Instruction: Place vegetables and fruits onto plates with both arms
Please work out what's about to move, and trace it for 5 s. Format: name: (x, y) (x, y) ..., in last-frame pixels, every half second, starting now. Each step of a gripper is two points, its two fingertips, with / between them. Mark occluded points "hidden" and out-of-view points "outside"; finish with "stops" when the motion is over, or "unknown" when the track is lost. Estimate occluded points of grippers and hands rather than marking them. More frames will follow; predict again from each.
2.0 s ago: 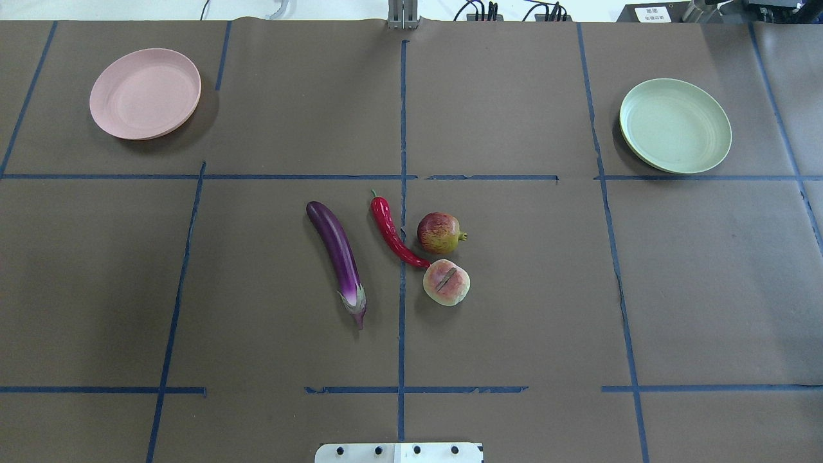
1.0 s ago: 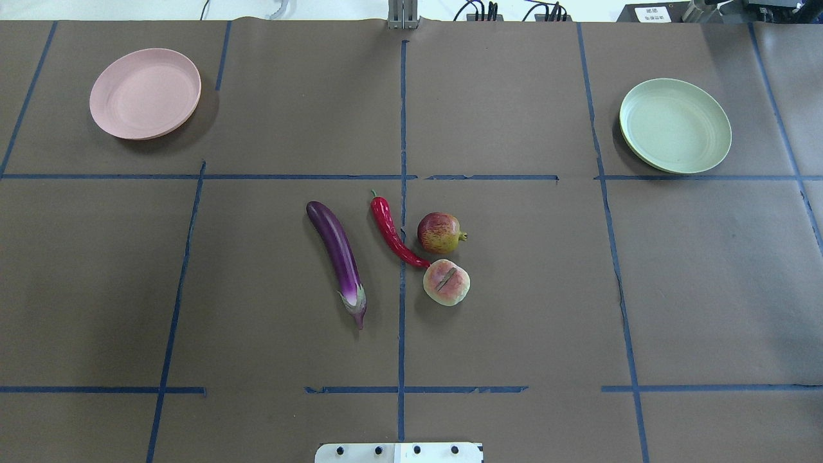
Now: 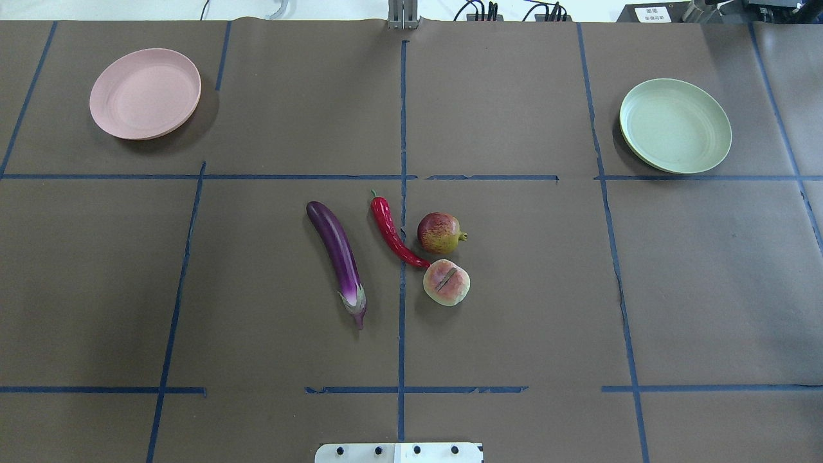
red-green pomegranate: (440, 233) (440, 233) (440, 233) (440, 233) (440, 233) (440, 233) (442, 227) (504, 189) (591, 138) (655, 109) (690, 107)
robot's left gripper: outside outside outside outside outside outside outside (8, 188)/(52, 194) (129, 190)/(175, 189) (231, 221)/(278, 211) (289, 246)/(335, 232)
robot's right gripper: outside (716, 183)/(766, 186) (537, 211)/(589, 217) (431, 212)/(481, 226) (415, 207)/(461, 222) (419, 216)/(464, 229) (424, 217)/(460, 228) (470, 178)/(507, 188) (589, 112)/(628, 115) (666, 95)/(704, 97) (682, 91)/(728, 93)

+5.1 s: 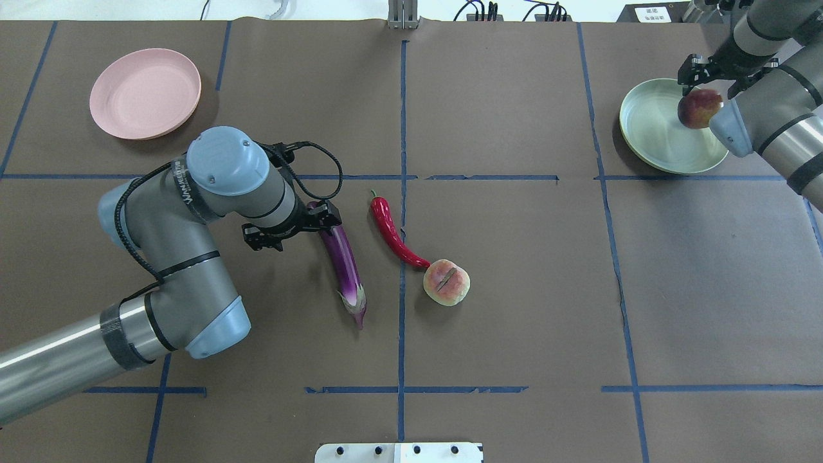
purple eggplant: (338, 258) (338, 258) (275, 201) (202, 134) (129, 67) (128, 74) (145, 76) (145, 76) (145, 76) (145, 76) hidden
red-green pomegranate: (700, 107) (658, 95) (665, 97) (680, 101) (694, 105) (696, 105) (696, 105) (696, 105) (696, 105) (696, 105) hidden
pale pink peach: (446, 282) (446, 282) (446, 282) (446, 282) (446, 282) (446, 282) (446, 282) (444, 282) (442, 282) (470, 254) (534, 189)
robot's left gripper: (297, 245)/(342, 231) (314, 244)/(345, 235) (286, 172)/(306, 166) (169, 74)/(191, 71) (114, 41)/(132, 38) (103, 48)/(134, 43) (96, 45)/(142, 38) (97, 45)/(143, 36) (103, 41)/(148, 30) (108, 36)/(153, 24) (175, 51)/(217, 32)
robot's right gripper: (678, 86)/(726, 89) (660, 81)/(707, 86) (583, 128)/(628, 140) (513, 185)/(559, 201) (476, 228)/(522, 245) (458, 259)/(504, 276) (434, 263)/(481, 282) (418, 256)/(460, 280) (426, 261)/(465, 283) (432, 259)/(466, 278) (485, 189)/(525, 206)

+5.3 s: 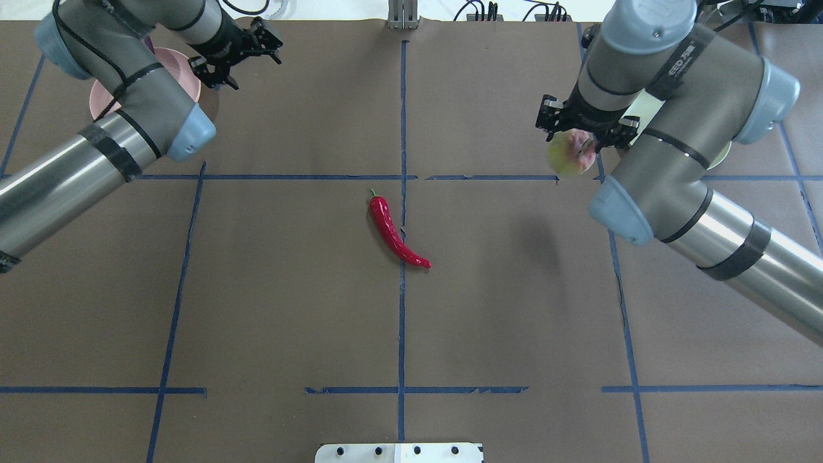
red chili pepper: (393, 235) (393, 235) (393, 235) (393, 235) (393, 235) (382, 199) (297, 126) (167, 93) (112, 85) (115, 96) (114, 96)
pale pink peach: (571, 152) (628, 128) (665, 111) (650, 113) stops
robot's left gripper: (239, 86)/(278, 63) (308, 136)/(347, 110) (333, 175)/(373, 150) (362, 233)/(402, 210) (371, 237)/(403, 220) (371, 201)/(383, 195) (246, 84)/(260, 79) (125, 57)/(139, 55) (93, 67)/(108, 66) (82, 69)/(127, 65) (50, 65)/(97, 63)
robot's right gripper: (551, 140)/(591, 150) (634, 100)/(675, 104) (649, 106)/(691, 109) (647, 96)/(694, 99) (649, 89)/(697, 92) (647, 89)/(695, 93) (635, 83)/(682, 88) (628, 82)/(675, 89) (630, 83)/(677, 90) (647, 84)/(695, 90) (753, 82)/(802, 88)

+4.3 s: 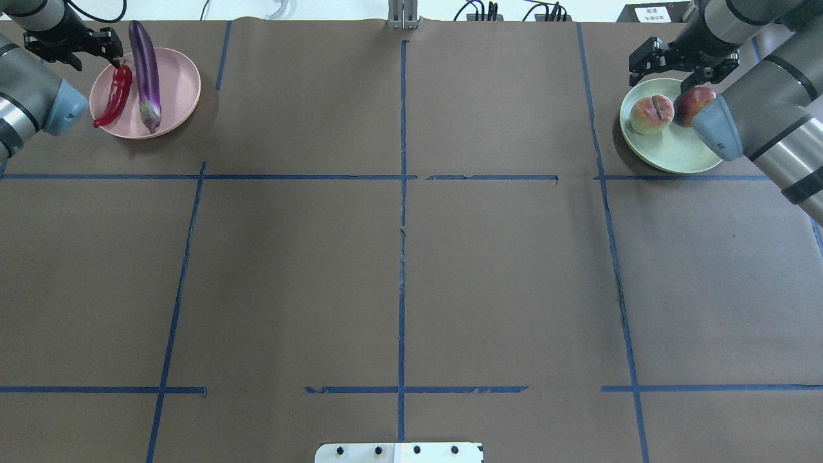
robot's left gripper: (86, 68)/(117, 66) (77, 72)/(123, 67) outside/(30, 38) outside outside outside outside outside outside outside outside
robot's right gripper: (632, 84)/(679, 91) (704, 80)/(753, 87) (809, 90)/outside outside outside outside outside outside outside outside outside

